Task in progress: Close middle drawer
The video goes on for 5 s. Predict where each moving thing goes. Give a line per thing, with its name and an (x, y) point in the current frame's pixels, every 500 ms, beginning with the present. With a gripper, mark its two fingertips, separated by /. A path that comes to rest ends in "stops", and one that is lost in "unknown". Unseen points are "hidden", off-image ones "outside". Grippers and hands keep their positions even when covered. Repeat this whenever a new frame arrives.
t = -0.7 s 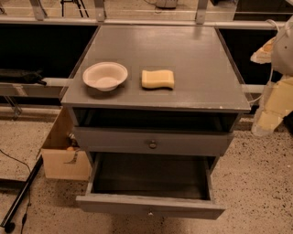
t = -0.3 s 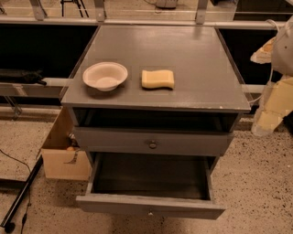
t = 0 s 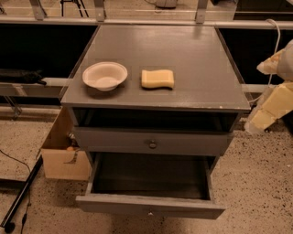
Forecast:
robot gripper: (249, 130)/(258, 68) (222, 152)/(237, 103) (212, 166)/(228, 123) (212, 182)/(228, 140) (216, 212)/(236, 166) (211, 226)/(234, 179) (206, 232)/(231, 185) (202, 232)/(227, 187) (197, 232)/(223, 189) (185, 232)/(201, 202) (175, 232)/(188, 218)

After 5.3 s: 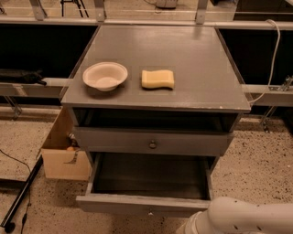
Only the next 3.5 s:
gray drawer with knob: (151, 186) (151, 186) (151, 185) (151, 183) (151, 181) (152, 172) (152, 167) (152, 166)
robot gripper: (168, 232)/(178, 231) (168, 224)/(179, 212) (167, 219)/(179, 203) (167, 215)/(177, 200) (166, 211)/(176, 197) (158, 210)/(173, 184) (157, 199)/(170, 175) (157, 193)/(170, 171)

